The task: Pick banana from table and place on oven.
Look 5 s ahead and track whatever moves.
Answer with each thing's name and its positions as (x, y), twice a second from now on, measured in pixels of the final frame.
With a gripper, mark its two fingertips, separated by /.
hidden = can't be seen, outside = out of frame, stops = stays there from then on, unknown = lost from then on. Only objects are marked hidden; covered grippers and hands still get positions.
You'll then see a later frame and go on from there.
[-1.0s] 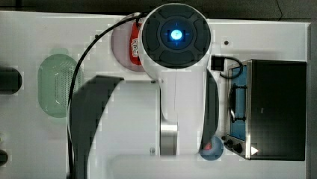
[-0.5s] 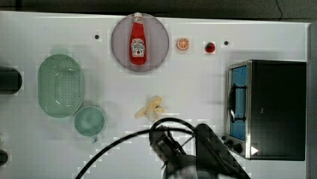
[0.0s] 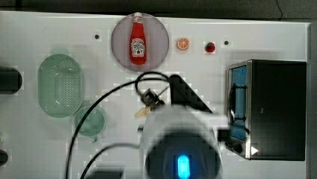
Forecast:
peeled yellow toy banana: (151, 108) (151, 108) (151, 108) (151, 108) hidden hidden hidden hidden (228, 119) (261, 123) (295, 117)
gripper: (179, 127)/(156, 101) (172, 117)/(156, 99) (170, 114)/(155, 98) (163, 119)/(149, 105) (156, 115)/(147, 107) (154, 110)/(149, 105) (160, 108)/(153, 101) (169, 125)/(159, 114) (217, 127)/(208, 116) (280, 133)/(272, 125) (306, 131)/(295, 124)

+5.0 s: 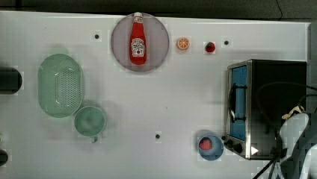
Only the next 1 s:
peeled yellow toy banana: (295, 118) (290, 110) (287, 105)
gripper: (305, 131)/(295, 125) (309, 123)/(287, 113) (311, 120)/(282, 107)

